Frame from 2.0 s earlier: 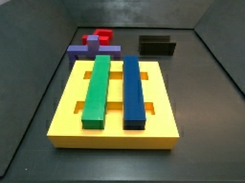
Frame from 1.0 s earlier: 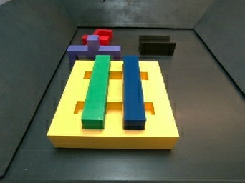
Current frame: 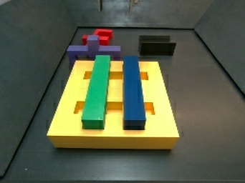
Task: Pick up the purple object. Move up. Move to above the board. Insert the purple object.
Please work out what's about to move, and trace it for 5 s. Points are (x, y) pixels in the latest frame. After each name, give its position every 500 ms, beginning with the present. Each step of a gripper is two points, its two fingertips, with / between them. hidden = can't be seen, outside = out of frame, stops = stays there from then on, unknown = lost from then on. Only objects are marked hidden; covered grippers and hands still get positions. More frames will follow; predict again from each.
purple three-pronged block: (94, 53) (94, 53) (94, 53) (94, 53) (94, 53) (94, 53) (93, 53) (90, 52) (92, 51) (92, 49) (89, 30)
robot gripper: (100, 11)/(131, 14) (88, 14)/(120, 17) (81, 23)/(114, 26) (75, 32)/(107, 35) (76, 39)/(107, 41) (76, 44)/(107, 45) (77, 45)/(104, 46) (83, 45)/(96, 46) (85, 43)/(98, 44) (85, 42)/(98, 43) outside

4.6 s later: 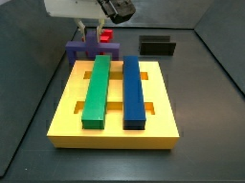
purple three-pronged block: (92, 49) (88, 25) (84, 1) (101, 0) (116, 0) (118, 7) (121, 15) (123, 22) (123, 48) (122, 61) (120, 70)
robot gripper: (85, 42)/(98, 42) outside outside outside outside outside outside outside (110, 32)/(138, 33) (110, 48)/(137, 49) (108, 59)/(134, 60)

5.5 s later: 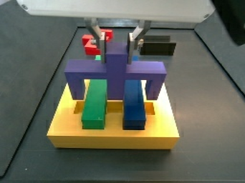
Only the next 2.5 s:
purple three-pronged block: (116, 73) (115, 82) (113, 89) (113, 90) (114, 90) (115, 95)
robot gripper: (104, 63)/(129, 64) (103, 73)/(127, 74) (103, 81)/(126, 82) (102, 82)/(125, 83) (103, 81)/(126, 82) (105, 87)/(128, 88)

